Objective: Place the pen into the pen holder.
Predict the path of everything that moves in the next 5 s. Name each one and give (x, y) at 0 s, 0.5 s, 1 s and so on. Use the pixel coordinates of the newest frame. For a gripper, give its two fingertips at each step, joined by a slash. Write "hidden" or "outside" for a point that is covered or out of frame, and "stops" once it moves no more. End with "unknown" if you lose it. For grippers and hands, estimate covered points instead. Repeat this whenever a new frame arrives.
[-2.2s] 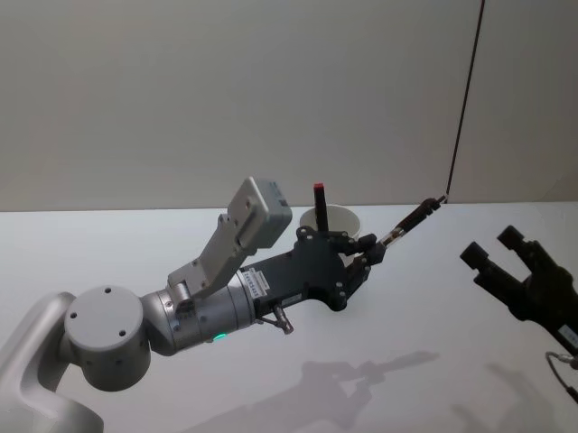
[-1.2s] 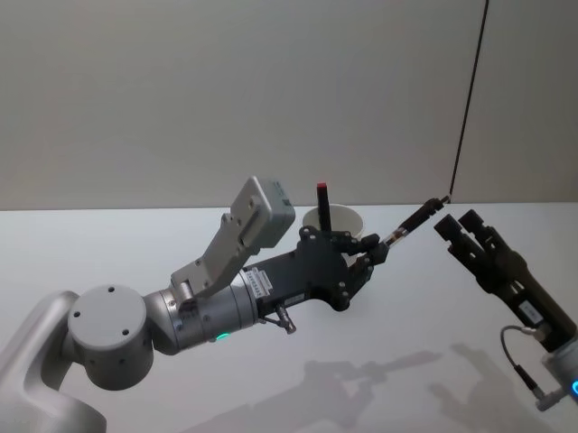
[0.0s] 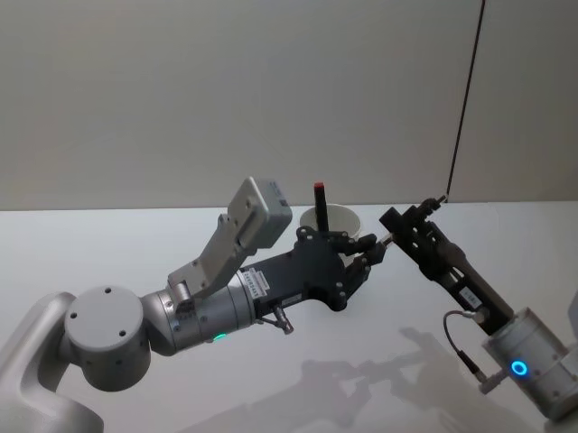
black ballpoint pen: (395, 235) (395, 235) (397, 239) (400, 243) (403, 242) (407, 241) (410, 239) (419, 236) (434, 227) (446, 205) (448, 181)
robot's left gripper: (372, 243)/(378, 252) (372, 243)/(378, 252) (372, 243)/(378, 252) (372, 243)/(378, 251) (372, 243)/(378, 251) (372, 243)/(378, 252) (368, 231)/(389, 263) (359, 220)/(396, 275) stops
robot's right gripper: (388, 215)/(410, 211) (381, 213)/(400, 209) (388, 213)/(397, 211) (398, 215)/(401, 214) (400, 216)/(403, 215) (401, 214)/(404, 213) (404, 212)/(408, 211) (414, 208)/(418, 207) (431, 199)/(435, 198) (442, 176)/(447, 174) (447, 149)/(452, 147)

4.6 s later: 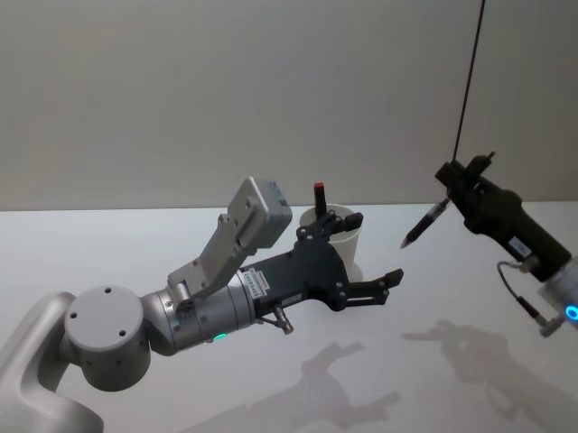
black ballpoint pen: (448, 200) (448, 176) (440, 159) (426, 151) (410, 147) (393, 145) (383, 152) hidden hidden hidden hidden
robot's right gripper: (444, 170)/(449, 168) (446, 145)/(451, 143) (434, 131)/(439, 130) (418, 124)/(423, 123) (401, 118)/(406, 116) (385, 119)/(389, 117) (373, 128)/(377, 127) (362, 137)/(366, 135) (350, 142)/(364, 137) (349, 143)/(374, 135) (369, 138)/(395, 128)

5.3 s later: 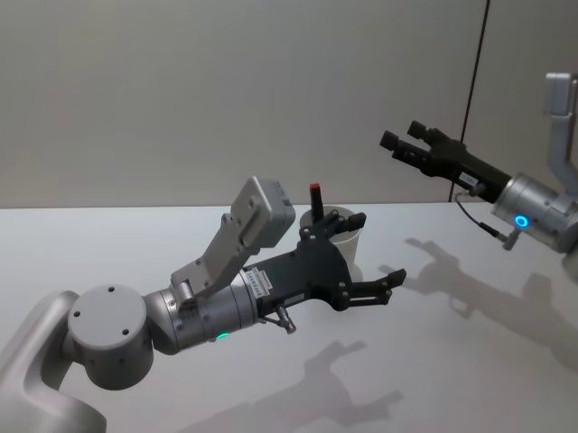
robot's left gripper: (359, 220)/(396, 275) (359, 220)/(396, 275) (359, 220)/(396, 275) (359, 220)/(396, 275) (359, 220)/(396, 275) (359, 220)/(396, 275) (340, 214)/(382, 264) (312, 208)/(360, 252) (282, 205)/(334, 243) (249, 207)/(306, 238) (238, 208)/(295, 237)
robot's right gripper: (381, 138)/(408, 127) (403, 151)/(434, 137) (427, 178)/(464, 159) (451, 210)/(493, 189) (464, 230)/(510, 208) (468, 236)/(516, 213) (455, 247)/(508, 225) (445, 256)/(503, 237) stops

